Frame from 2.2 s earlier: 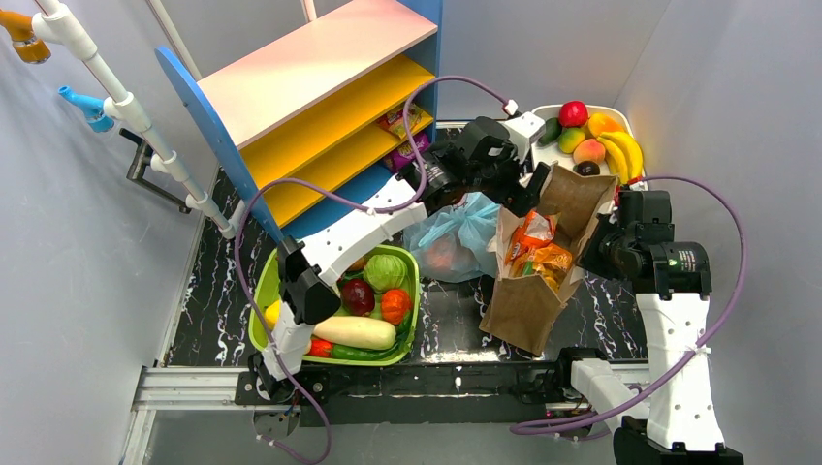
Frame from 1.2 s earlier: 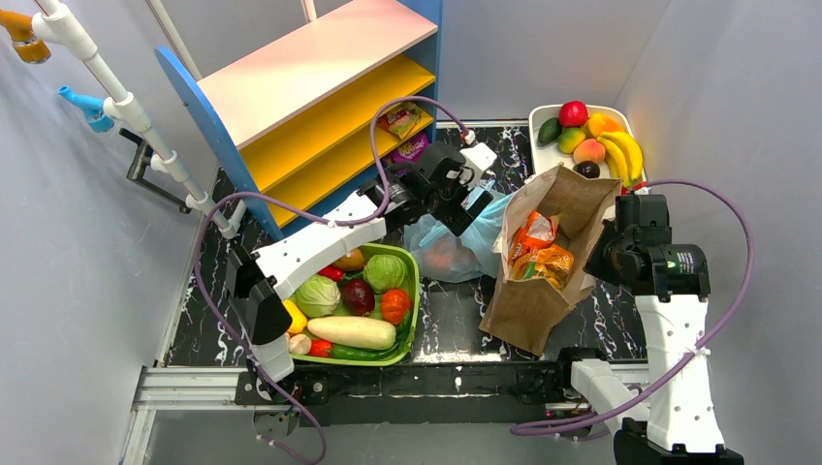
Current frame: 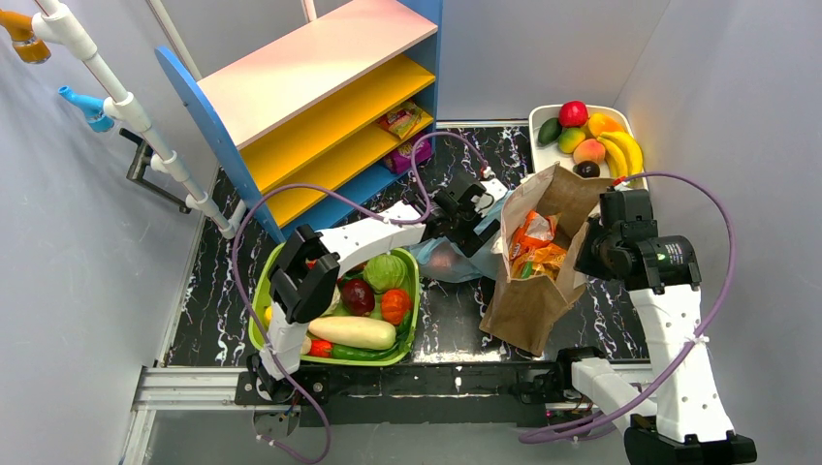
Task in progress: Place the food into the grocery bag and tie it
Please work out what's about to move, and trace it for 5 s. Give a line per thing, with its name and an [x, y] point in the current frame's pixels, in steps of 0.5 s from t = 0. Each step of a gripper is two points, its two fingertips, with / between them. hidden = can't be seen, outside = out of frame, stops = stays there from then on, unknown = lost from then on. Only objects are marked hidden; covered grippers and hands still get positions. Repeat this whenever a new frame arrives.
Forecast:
light blue plastic bag of food: [457, 241] [459, 243] [459, 242] [457, 226] [492, 209] [529, 193] [571, 201] [573, 223] [564, 242] [547, 254] [549, 260]
brown paper grocery bag: [542, 258] [542, 258] [542, 258] [539, 257] [535, 266] [532, 274] stops
red-orange snack packet: [533, 236] [533, 236] [533, 237] [530, 238] hidden hidden [524, 248] [520, 258] hidden hidden hidden
orange and green snack packet: [539, 265] [540, 265] [541, 266] [542, 274] [540, 283] [538, 291] [538, 293] [538, 294] hidden hidden hidden
robot's left gripper: [449, 218]/[475, 245] [456, 234]/[463, 240] [453, 238]/[455, 239] [440, 215]/[442, 215] [427, 195]/[429, 195] [460, 174]/[462, 173] [549, 168]/[551, 167] [592, 161]/[594, 160] [554, 237]/[555, 237] [542, 267]/[544, 267] [527, 270]/[529, 270]
robot's right gripper: [582, 265]/[582, 265] [582, 268]/[582, 268] [584, 269]/[584, 269] [573, 276]/[573, 276] [567, 287]/[567, 287] [557, 297]/[557, 297] [563, 300]/[563, 300] [567, 303]/[567, 303] [572, 304]/[572, 304] [575, 303]/[575, 303] [582, 300]/[582, 300]

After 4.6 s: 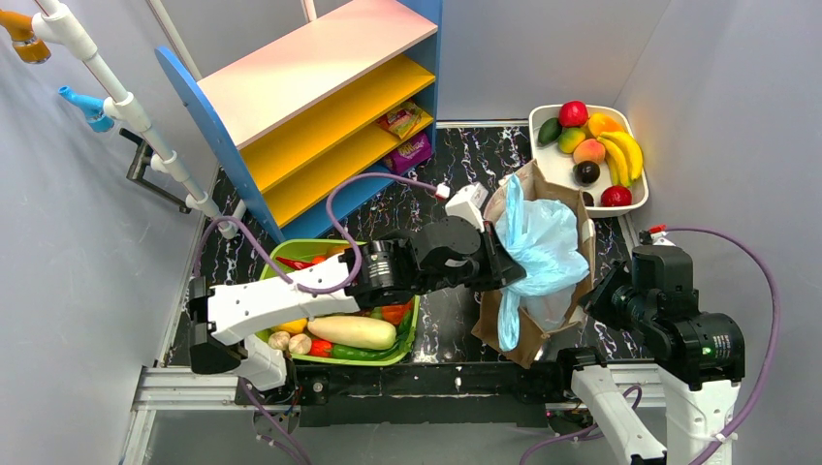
light blue plastic bag of food: [542, 257] [552, 262] [562, 267] [555, 275] [554, 278] [555, 276] [554, 276] [553, 275] [542, 271] [523, 263] [509, 256]
brown paper grocery bag: [533, 270] [538, 276] [543, 282] [543, 283] [544, 283] [546, 284] [546, 284] [546, 284] [533, 286] [515, 290] [510, 288]
robot's left gripper: [523, 271]/[525, 271] [547, 262]/[550, 262] [561, 258]/[563, 258] [544, 286]/[546, 286] [541, 282]/[561, 286] [507, 230]/[538, 233] [500, 219]/[519, 221] [517, 237]/[518, 237] [500, 246]/[502, 246] [495, 260]/[496, 260] [494, 255]/[495, 255]
robot's right gripper: [582, 300]/[582, 300] [580, 306]/[580, 306] [573, 315]/[573, 315] [569, 320]/[569, 320] [570, 326]/[570, 326] [570, 326]/[570, 326] [569, 327]/[569, 327] [569, 328]/[569, 328] [567, 314]/[567, 314] [535, 276]/[535, 276] [524, 261]/[524, 261]

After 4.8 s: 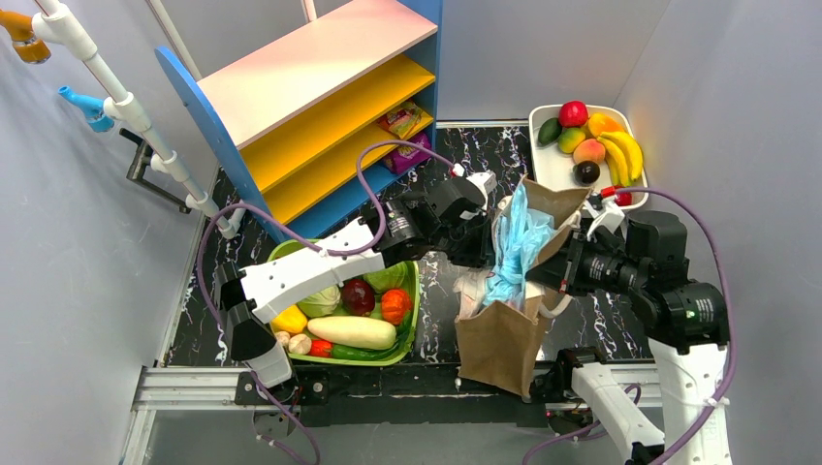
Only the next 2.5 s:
light blue plastic bag of food: [512, 259] [502, 251] [492, 242] [482, 234] stops
brown paper grocery bag: [512, 293] [505, 278] [497, 263] [489, 248] stops
robot's left gripper: [497, 263]/[499, 264] [489, 247]/[491, 247] [470, 233]/[474, 233] [437, 222]/[482, 220] [406, 220]/[453, 224] [297, 258]/[343, 260]
robot's right gripper: [527, 271]/[527, 271] [523, 254]/[523, 254] [510, 226]/[510, 226] [504, 231]/[523, 234] [524, 231]/[553, 236] [551, 253]/[584, 262]

